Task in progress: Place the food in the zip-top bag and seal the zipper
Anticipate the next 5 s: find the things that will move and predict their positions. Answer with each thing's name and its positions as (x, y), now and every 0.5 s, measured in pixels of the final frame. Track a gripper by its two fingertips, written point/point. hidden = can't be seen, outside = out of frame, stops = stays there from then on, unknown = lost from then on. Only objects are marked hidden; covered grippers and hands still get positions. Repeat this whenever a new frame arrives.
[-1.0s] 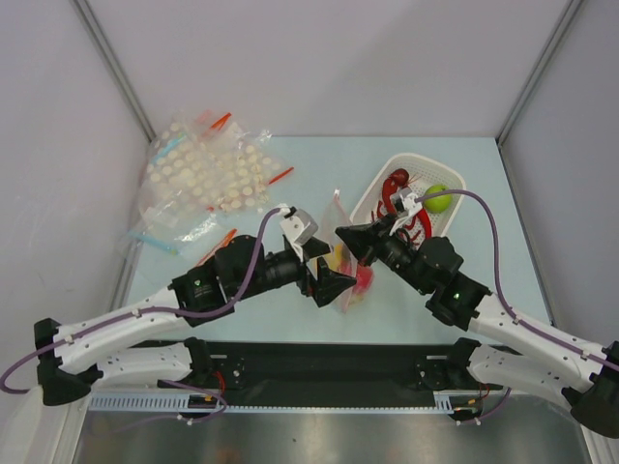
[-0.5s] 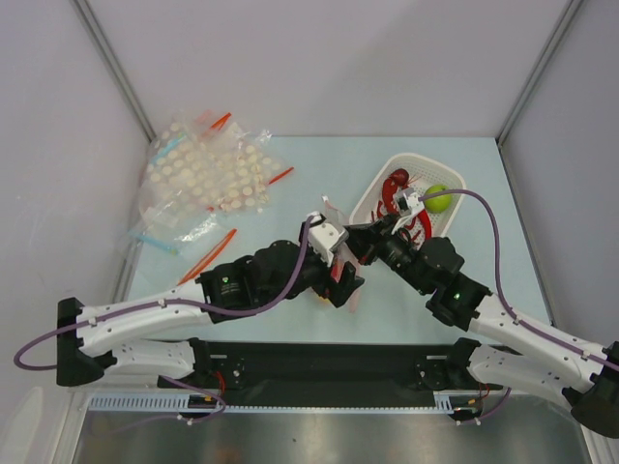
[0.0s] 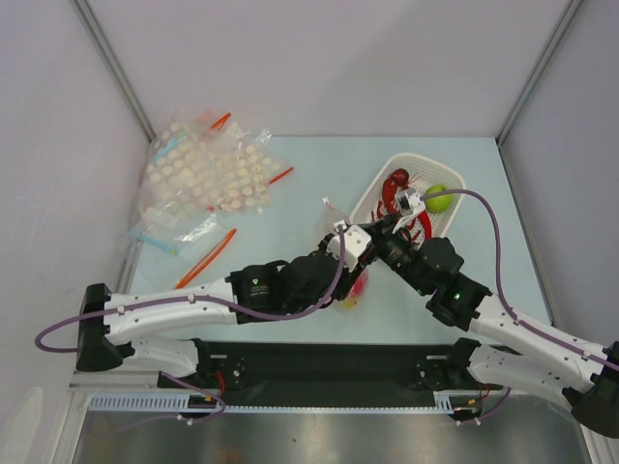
clear zip-top bag of toy food with pink zipper: (344, 262) (346, 272) (341, 294) (339, 303) (336, 304) (335, 292) (337, 284) (336, 286) (332, 293) (324, 301) (325, 300)
robot's left gripper: (345, 258)/(359, 270) (343, 262)/(343, 262) (343, 278)/(343, 278) (322, 293)/(322, 293) (320, 293)/(320, 293) (308, 271)/(308, 272) (307, 235)/(336, 257) (338, 233)/(348, 252) (340, 252)/(345, 273) (344, 263)/(346, 272) (344, 271)/(344, 271)
robot's right gripper: (338, 227)/(338, 227) (358, 213)/(369, 209) (369, 226)/(393, 208) (351, 257)/(354, 233) (352, 254)/(352, 244) (359, 247)/(359, 247) (353, 246)/(353, 246) (347, 251)/(347, 251) (339, 264)/(339, 264) (333, 273)/(333, 273) (334, 273)/(334, 273)

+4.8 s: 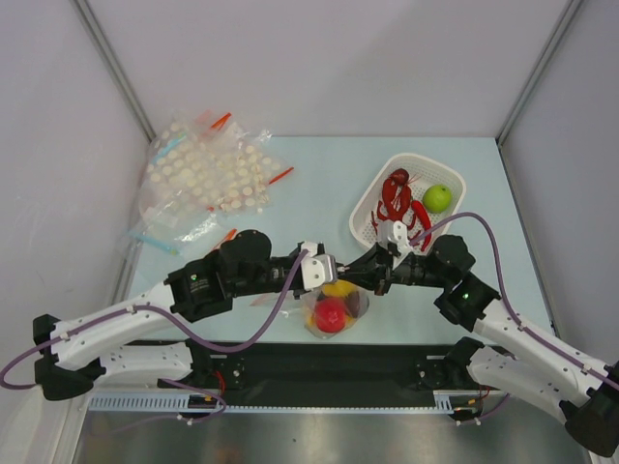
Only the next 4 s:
clear zip-top bag of toy food with pink zipper: (324, 301) (328, 298) (347, 286) (374, 272) (385, 267) (378, 262) (377, 267) (377, 274) (376, 276)
robot's left gripper: (344, 269)/(345, 272) (344, 268)/(344, 268) (341, 262)/(341, 262) (342, 262)/(342, 262) (341, 248)/(341, 248) (310, 202)/(324, 215) (230, 175)/(270, 182) (197, 179)/(239, 175) (198, 178)/(240, 176)
robot's right gripper: (333, 273)/(333, 273) (337, 270)/(337, 270) (358, 246)/(358, 246) (418, 214)/(418, 214) (432, 216)/(432, 216) (420, 210)/(446, 219) (467, 203)/(486, 232) (511, 219)/(525, 249) (503, 218)/(519, 248)

